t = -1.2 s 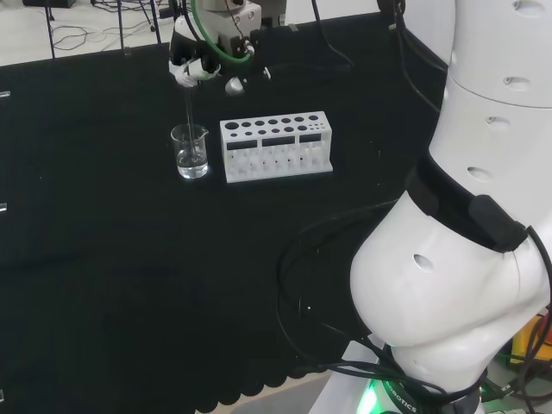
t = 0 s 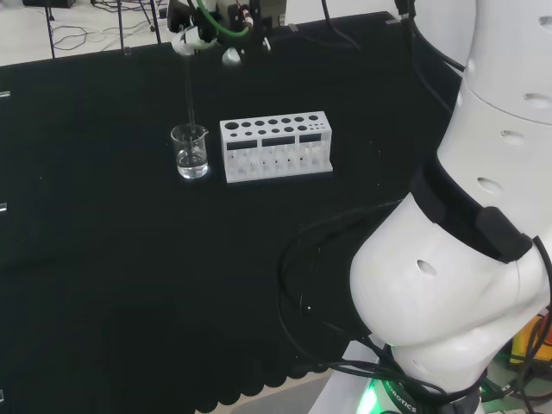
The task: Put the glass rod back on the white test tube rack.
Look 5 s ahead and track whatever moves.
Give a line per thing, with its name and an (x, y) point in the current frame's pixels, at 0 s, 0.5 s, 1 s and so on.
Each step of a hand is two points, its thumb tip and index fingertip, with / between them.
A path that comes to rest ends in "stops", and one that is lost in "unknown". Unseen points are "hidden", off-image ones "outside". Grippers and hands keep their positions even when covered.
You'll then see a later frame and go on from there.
glass rod: (189, 85) (203, 60) (228, 50) (252, 56) (270, 65) (273, 74) (274, 78) (273, 83) (273, 94) (275, 105) (276, 108)
five-fingered robot hand: (185, 49)/(179, 42) (200, 25)/(194, 19) (225, 14)/(219, 8) (251, 21)/(245, 14) (269, 32)/(263, 25) (273, 41)/(267, 34) (274, 46)/(268, 39) (272, 50)/(266, 43) (271, 61)/(265, 55) (273, 74)/(267, 67) (275, 76)/(269, 70)

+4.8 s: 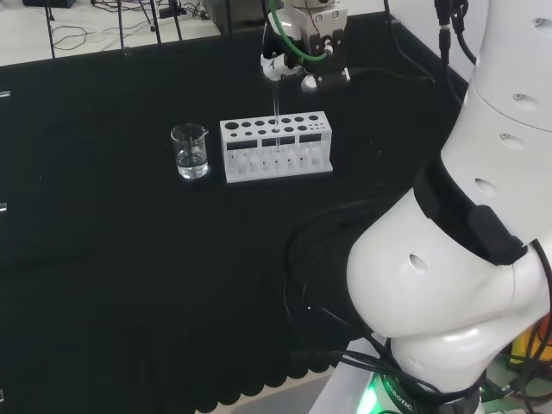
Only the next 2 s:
five-fingered robot hand: (274, 75)/(268, 68) (276, 79)/(270, 72) (277, 82)/(271, 74) (279, 82)/(273, 74) (289, 83)/(261, 34)

